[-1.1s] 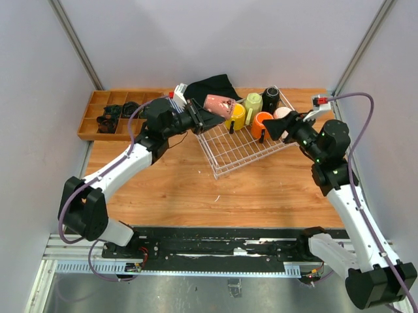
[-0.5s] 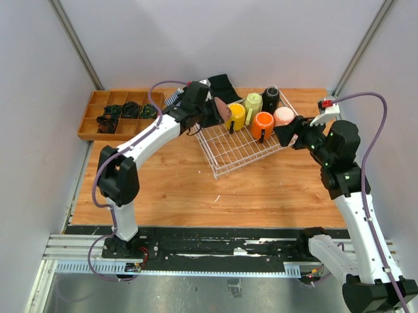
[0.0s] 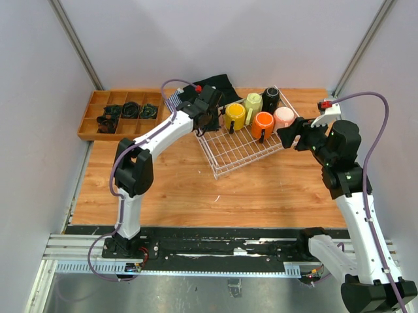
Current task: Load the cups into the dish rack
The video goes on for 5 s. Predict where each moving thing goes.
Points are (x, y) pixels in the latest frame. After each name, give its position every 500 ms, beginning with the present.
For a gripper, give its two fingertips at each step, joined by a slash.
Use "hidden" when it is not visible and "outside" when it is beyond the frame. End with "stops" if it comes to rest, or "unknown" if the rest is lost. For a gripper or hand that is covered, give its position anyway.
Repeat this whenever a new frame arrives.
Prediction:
robot's left gripper: (214, 129)/(216, 128) (214, 132)/(216, 132) (213, 133)/(215, 133) (208, 135)/(218, 136) (208, 126)/(225, 127) (184, 128)/(207, 126) (139, 155)/(162, 150) (127, 159)/(150, 156) (129, 157)/(151, 156) (130, 149)/(151, 149) (130, 150)/(151, 150)
robot's right gripper: (279, 129)/(296, 128) (279, 130)/(296, 128) (279, 130)/(295, 128) (278, 130)/(295, 128) (277, 130)/(294, 128) (275, 136)/(298, 133) (282, 149)/(306, 148) (276, 157)/(300, 154) (276, 162)/(300, 158) (277, 163)/(301, 160) (285, 160)/(308, 159)

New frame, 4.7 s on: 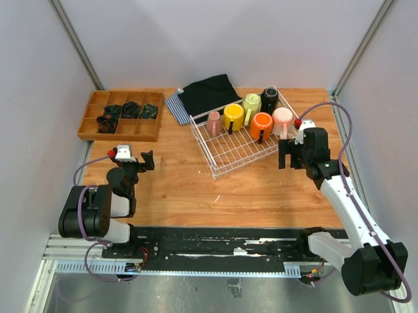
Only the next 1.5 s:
robot's right gripper: (280, 159)/(305, 156) (284, 166)/(306, 164) (284, 168)/(306, 166) (285, 155)/(307, 154)

